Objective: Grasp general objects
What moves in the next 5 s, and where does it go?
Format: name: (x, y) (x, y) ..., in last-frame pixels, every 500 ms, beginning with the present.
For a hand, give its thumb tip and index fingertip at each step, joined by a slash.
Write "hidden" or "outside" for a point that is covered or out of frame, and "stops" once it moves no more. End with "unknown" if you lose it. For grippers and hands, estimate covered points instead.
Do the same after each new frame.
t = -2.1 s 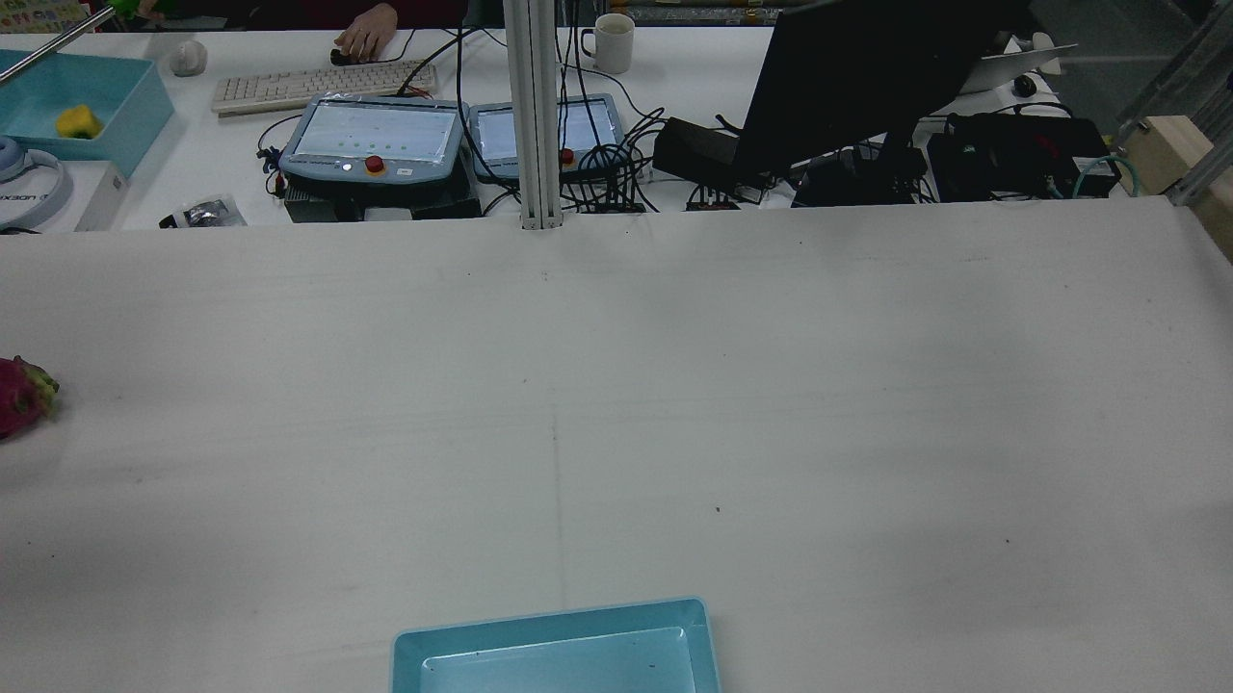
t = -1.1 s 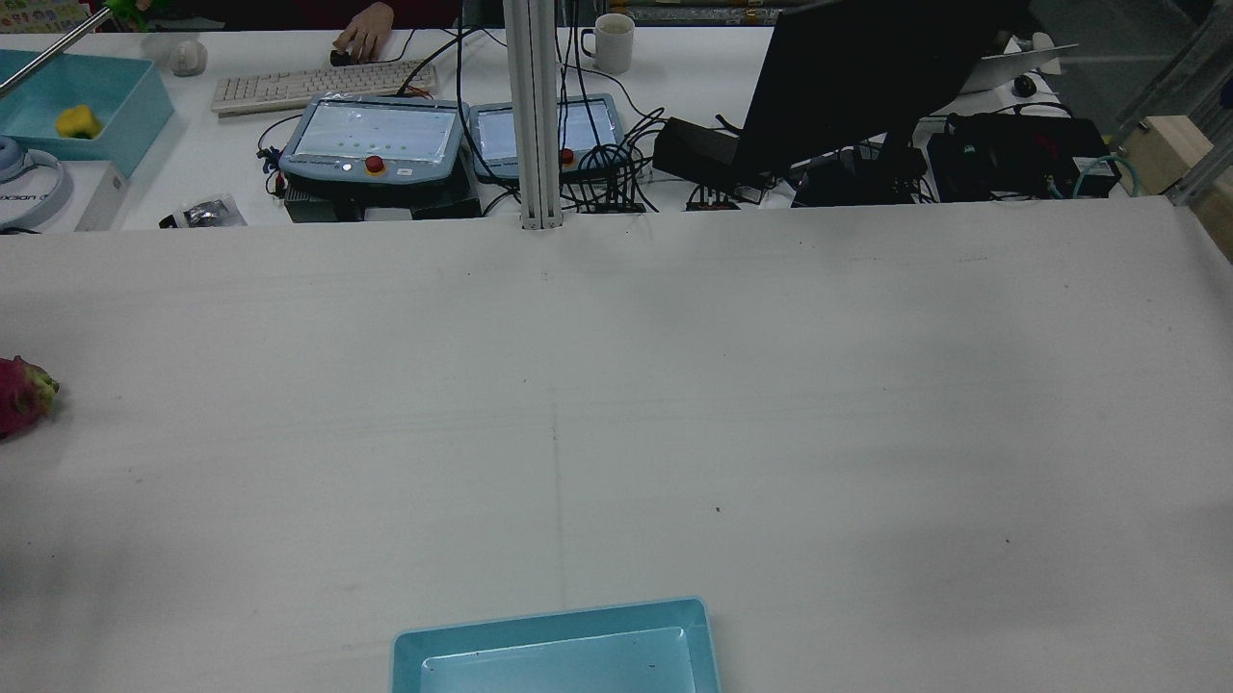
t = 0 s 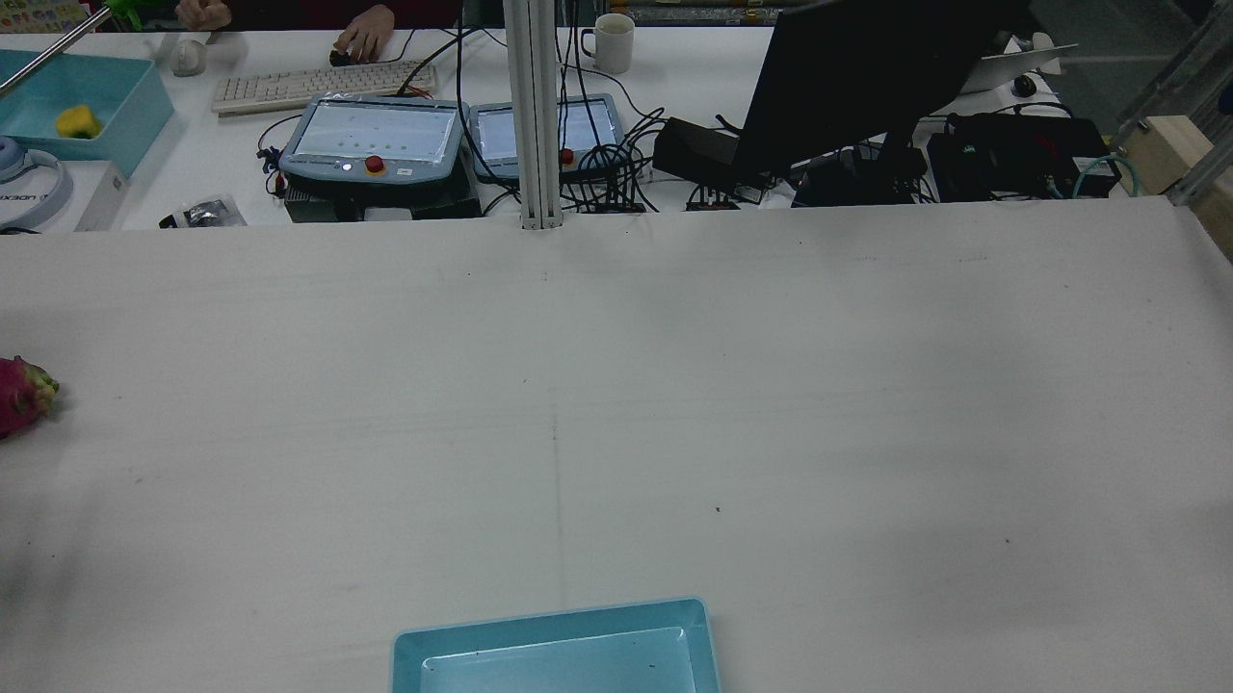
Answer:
human hand on the left: (195, 23)/(187, 23) (194, 30)/(179, 37) (193, 37)/(172, 51) (193, 44)/(164, 65) stops

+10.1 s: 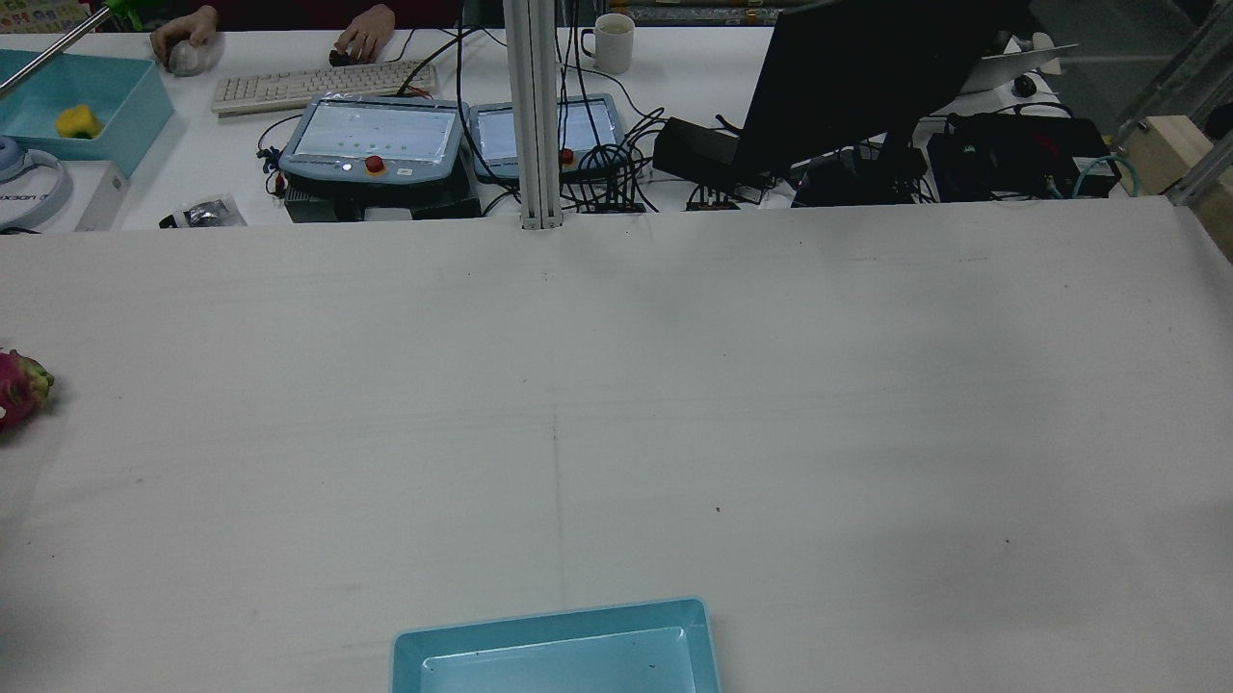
pink dragon fruit: (8, 389) (4, 404) (2, 412) (13, 386) (46, 339) (101, 284) (147, 254) (184, 307) (427, 438) (600, 537) (647, 588)
black and white robot hand: (2, 412)/(6, 350) outside outside (0, 420)/(13, 348) (19, 384)/(67, 300) (66, 332)/(143, 238) (86, 308)/(203, 199) (92, 379)/(268, 239) (340, 523)/(497, 356) (517, 631)/(658, 444) (550, 614)/(712, 474)

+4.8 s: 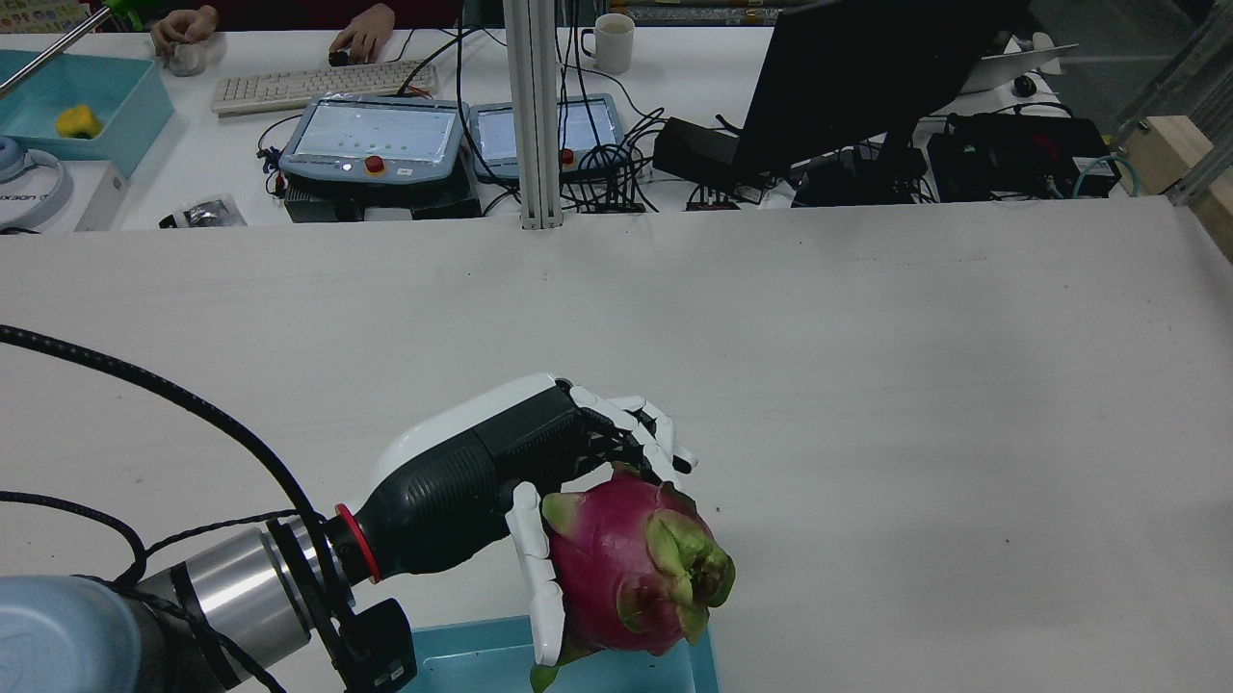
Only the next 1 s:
pink dragon fruit: (632, 566) (666, 615) (605, 672)
black and white robot hand: (547, 660)/(688, 468) (553, 554)/(743, 481) (623, 607)/(751, 463)

